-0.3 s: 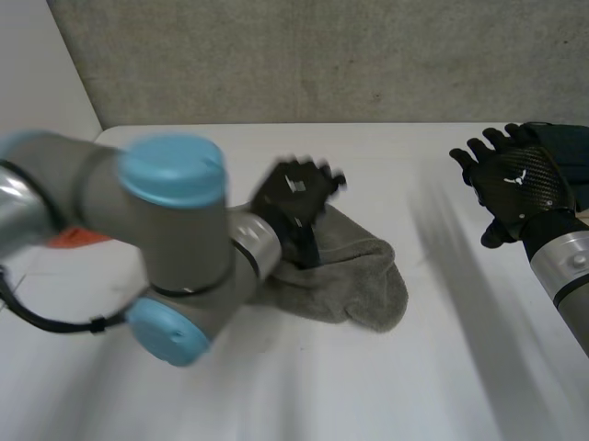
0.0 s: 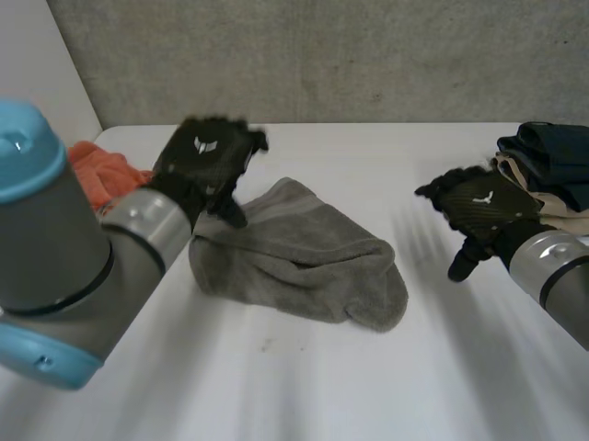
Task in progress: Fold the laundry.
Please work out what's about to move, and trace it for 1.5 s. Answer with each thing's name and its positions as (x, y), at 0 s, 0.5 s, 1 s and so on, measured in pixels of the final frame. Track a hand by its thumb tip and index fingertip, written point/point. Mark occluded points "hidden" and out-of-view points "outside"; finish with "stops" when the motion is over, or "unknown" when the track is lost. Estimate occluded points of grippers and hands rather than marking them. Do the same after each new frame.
gray towel: (294, 255) (296, 254) (315, 199) (318, 236)
left robot hand: (243, 224)/(266, 146) (227, 271)/(250, 224) (202, 183)/(216, 154) (195, 191)/(206, 138)
right robot hand: (453, 277)/(416, 192) (408, 285)/(383, 239) (444, 175)/(424, 143) (408, 184)/(374, 126)

